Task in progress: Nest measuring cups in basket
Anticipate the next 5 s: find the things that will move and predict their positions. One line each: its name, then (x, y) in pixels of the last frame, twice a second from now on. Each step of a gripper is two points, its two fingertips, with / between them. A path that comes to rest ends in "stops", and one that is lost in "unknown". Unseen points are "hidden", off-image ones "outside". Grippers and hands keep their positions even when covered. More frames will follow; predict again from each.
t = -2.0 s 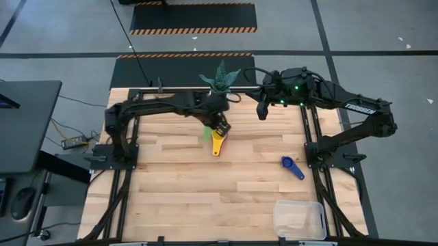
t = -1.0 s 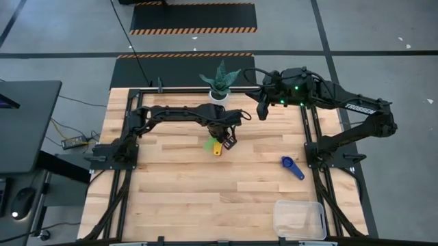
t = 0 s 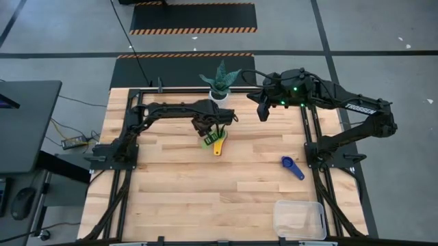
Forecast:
blue measuring cup: (292, 167) (292, 167) (292, 167) (292, 167) (292, 167) (292, 167) (292, 167) (292, 167) (286, 162) (272, 149) (265, 142)
robot's left gripper: (198, 128)/(200, 131) (205, 143)/(206, 145) (208, 145)/(209, 147) (196, 124)/(197, 126) (185, 111)/(186, 113) (181, 111)/(183, 113) (182, 111)/(184, 113) (185, 110)/(186, 112) (185, 110)/(187, 112) (188, 127)/(189, 129) (201, 138)/(202, 140)
robot's right gripper: (247, 96)/(247, 96) (247, 96)/(247, 96) (248, 96)/(248, 96) (280, 116)/(280, 116) (287, 134)/(288, 133) (289, 153)/(291, 149) (288, 159)/(291, 154) (287, 160)/(290, 156) (284, 157)/(284, 156) (269, 139)/(269, 139) (265, 130)/(265, 130)

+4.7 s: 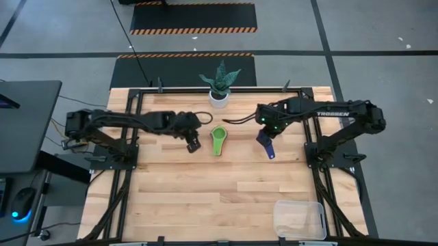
green measuring cup: (218, 139) (220, 139) (223, 139) (227, 139) (230, 139) stops
blue measuring cup: (266, 144) (264, 141) (258, 138) (247, 135) (235, 132) (228, 132) (227, 135) (228, 136) (229, 137) stops
yellow measuring cup: (218, 140) (220, 140) (223, 139) (227, 139) (230, 139) stops
orange measuring cup: (218, 141) (221, 140) (224, 140) (227, 140) (231, 140) stops
robot's left gripper: (198, 133)/(199, 135) (205, 139)/(205, 141) (221, 138)/(221, 140) (220, 137)/(221, 139) (205, 124)/(206, 127) (196, 121)/(197, 123) stops
robot's right gripper: (266, 134)/(266, 134) (262, 129)/(263, 129) (260, 129)/(261, 128) (257, 128)/(258, 127) (246, 124)/(247, 124) (232, 123)/(232, 123) (236, 126)/(236, 126) (237, 129)/(238, 129) (236, 133)/(237, 133) (238, 135)/(239, 135) (237, 135)/(240, 135)

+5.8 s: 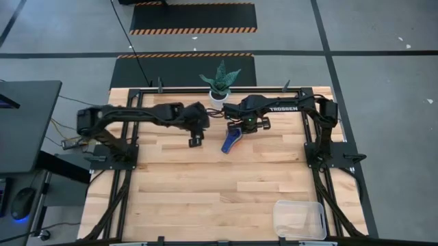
robot's left gripper: (205, 128)/(205, 130) (219, 141)/(219, 143) (226, 149)/(226, 151) (219, 142)/(218, 144) (214, 132)/(214, 134) (212, 133)/(212, 135) (212, 138)/(212, 140) stops
robot's right gripper: (247, 133)/(247, 133) (251, 125)/(251, 125) (250, 124)/(250, 124) (250, 120)/(250, 120) (256, 115)/(256, 115) (265, 129)/(265, 129) (272, 137)/(272, 137) (269, 148)/(269, 147) (269, 148)/(268, 147) (264, 147)/(264, 146) (264, 142)/(264, 141)

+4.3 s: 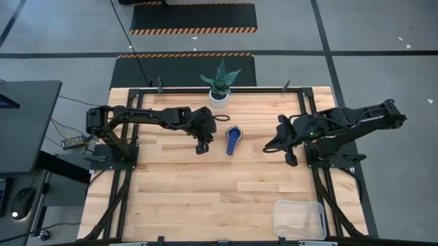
robot's right gripper: (266, 147)/(266, 147) (265, 147)/(265, 146) (264, 134)/(264, 134) (265, 134)/(265, 134) (254, 136)/(255, 136) (250, 131)/(250, 130) (260, 122)/(260, 122) (269, 122)/(269, 121) (268, 133)/(268, 133) (267, 137)/(267, 136) (267, 137)/(267, 136)

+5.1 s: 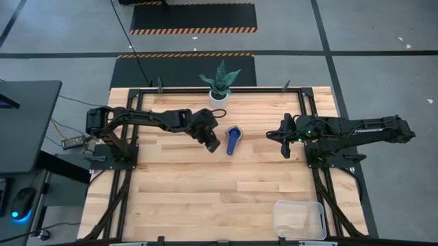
robot's left gripper: (217, 143)/(219, 145) (221, 142)/(222, 143) (220, 142)/(221, 142) (224, 146)/(225, 147) (230, 146)/(232, 146) (234, 141)/(235, 142) (232, 133)/(233, 135) (211, 129)/(211, 129) (187, 131)/(187, 131) (181, 138)/(181, 138) (180, 141)/(180, 142)

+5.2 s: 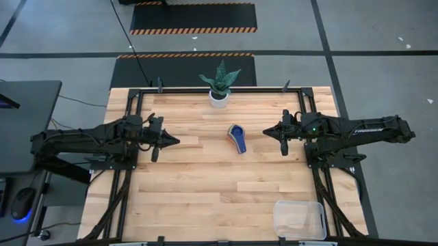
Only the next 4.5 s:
robot's right gripper: (263, 132)/(263, 131) (263, 132)/(263, 131) (262, 130)/(262, 129) (250, 133)/(250, 132) (241, 139)/(243, 134) (239, 136)/(241, 131) (239, 130)/(241, 125) (238, 129)/(241, 125) (230, 137)/(235, 133) (236, 144)/(242, 141)

